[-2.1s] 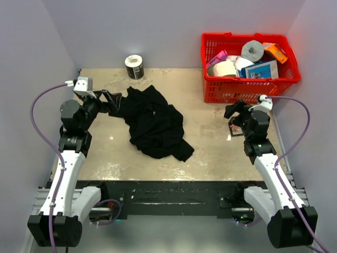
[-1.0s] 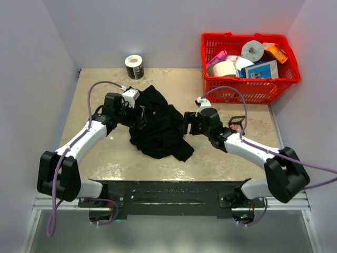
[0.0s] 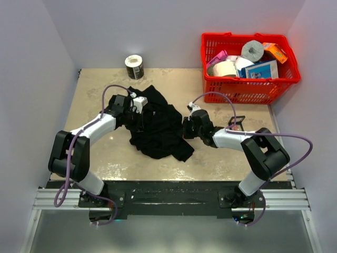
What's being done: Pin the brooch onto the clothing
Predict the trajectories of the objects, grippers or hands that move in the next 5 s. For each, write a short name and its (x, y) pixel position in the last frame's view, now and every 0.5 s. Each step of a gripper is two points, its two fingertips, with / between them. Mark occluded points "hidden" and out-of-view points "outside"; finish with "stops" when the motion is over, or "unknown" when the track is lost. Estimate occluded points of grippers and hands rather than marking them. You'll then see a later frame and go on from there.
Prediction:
black floral T-shirt: (152, 123) (148, 117) (141, 110) (150, 126) (153, 129) (153, 129) (153, 129) (157, 121) (156, 107) (148, 103) (137, 116)
robot's left gripper: (143, 130)/(143, 130) (128, 98)/(128, 99) (109, 70)/(110, 70) (129, 92)/(143, 96) (135, 136)/(148, 142) (135, 153)/(149, 154) (139, 154)/(144, 154) (134, 133)/(135, 133) (93, 91)/(94, 91) (36, 63)/(38, 63) (62, 37)/(64, 37)
robot's right gripper: (177, 133)/(177, 133) (187, 103)/(187, 103) (205, 83)/(205, 83) (182, 106)/(182, 106) (185, 110)/(185, 110) (186, 108)/(186, 108) (186, 108)/(186, 108) (196, 97)/(196, 97) (221, 69)/(221, 69) (253, 54)/(253, 54) (209, 21)/(209, 21)

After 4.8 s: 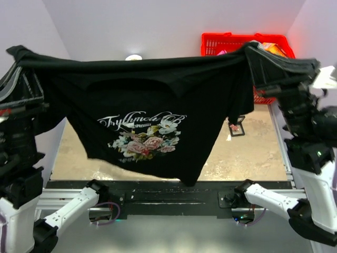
black floral T-shirt: (140, 108) (133, 126) (124, 130) (121, 131) (121, 131) (121, 131) (123, 131) (125, 132) (128, 133) stops
robot's left gripper: (27, 52)/(29, 52) (72, 66)/(90, 63) (94, 87)/(112, 86) (106, 106)/(124, 107) (105, 102)/(123, 103) (106, 102)/(124, 103) (107, 102)/(124, 104) (107, 102)/(125, 103) (107, 102)/(125, 103) (109, 102)/(126, 104) (106, 99)/(125, 102)
robot's right gripper: (244, 41)/(244, 41) (167, 52)/(175, 52) (163, 88)/(177, 86) (162, 123)/(174, 120) (159, 135)/(166, 133) (158, 134)/(164, 132) (163, 134)/(163, 134) (174, 137)/(174, 137) (179, 137)/(179, 137) (188, 122)/(202, 120) (230, 123)/(241, 128)

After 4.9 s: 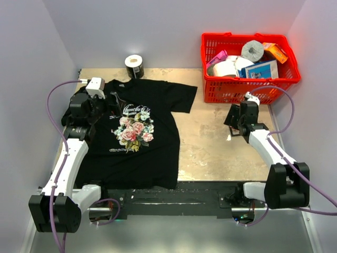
robot's left gripper: (107, 100)/(125, 102) (107, 99)/(125, 102) (107, 99)/(125, 102) (108, 100)/(126, 102) (108, 100)/(126, 102) (108, 100)/(126, 102) (125, 104)/(140, 109) (142, 113)/(154, 117) (152, 122)/(160, 125) (159, 128)/(164, 130) (162, 129)/(165, 130)
robot's right gripper: (227, 120)/(240, 124) (230, 125)/(240, 128) (230, 125)/(239, 128) (230, 126)/(239, 130) (231, 126)/(238, 129) (232, 122)/(239, 124) (207, 124)/(214, 124) (176, 135)/(183, 131) (162, 136)/(169, 131) (162, 134)/(168, 129) (161, 133)/(168, 128)

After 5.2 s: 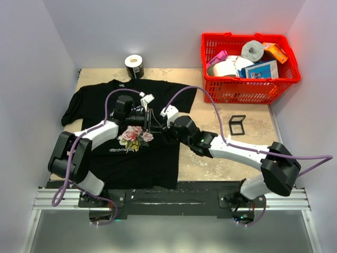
pink and gold brooch: hidden (165, 128) (153, 109) (152, 111) hidden hidden hidden (157, 121) (164, 122) stops
robot's left gripper: (164, 130)/(165, 131) (163, 129)/(164, 129) (150, 109)/(151, 110) (148, 113)/(149, 114) (150, 116)/(151, 116) (150, 118)/(151, 119) (150, 119)/(152, 121) (145, 112)/(161, 127) (150, 110)/(160, 123) (159, 118)/(163, 127) (162, 122)/(163, 126)
robot's right gripper: (162, 134)/(168, 129) (162, 136)/(173, 128) (161, 119)/(174, 116) (149, 114)/(156, 117) (149, 112)/(154, 116) (148, 115)/(152, 117) (151, 116)/(152, 117) (161, 118)/(161, 118) (172, 115)/(172, 115) (168, 121)/(168, 121) (167, 120)/(167, 120)

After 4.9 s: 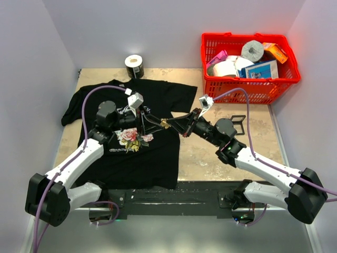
pink and gold brooch: (165, 124) (165, 124) (166, 126) (167, 133) (168, 137) (168, 138) (168, 138) (161, 127) (159, 116) (159, 114) (158, 113)
robot's left gripper: (161, 121)/(163, 126) (163, 124)/(163, 125) (164, 126)/(164, 127) (165, 133)/(165, 133) (165, 135)/(165, 136) (165, 136)/(165, 136) (165, 136)/(165, 137) (157, 116)/(163, 131) (145, 114)/(153, 123) (155, 118)/(158, 120) (158, 118)/(159, 120)
robot's right gripper: (167, 120)/(167, 120) (167, 121)/(167, 121) (167, 122)/(168, 122) (164, 126)/(170, 118) (163, 135)/(167, 130) (164, 135)/(168, 129) (166, 133)/(166, 132) (163, 127)/(163, 127) (162, 111)/(162, 111) stops

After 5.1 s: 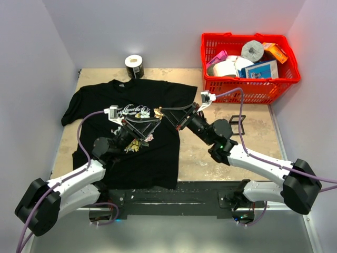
pink and gold brooch: (158, 113) (158, 113) (158, 113) (163, 115) (167, 132) (167, 141) (167, 141) (167, 141) (166, 140) stops
robot's left gripper: (159, 118)/(160, 120) (160, 117)/(160, 119) (160, 117)/(160, 117) (162, 118)/(162, 118) (164, 135)/(164, 135) (164, 141)/(164, 142) (164, 141)/(164, 142) (164, 141)/(164, 142) (161, 133)/(163, 146) (162, 132)/(163, 140) (163, 134)/(163, 137)
robot's right gripper: (161, 109)/(161, 109) (161, 110)/(161, 110) (161, 110)/(161, 110) (170, 119)/(176, 115) (170, 127)/(176, 120) (167, 137)/(170, 131) (167, 138)/(168, 134) (166, 137)/(166, 136) (167, 134)/(167, 134) stops

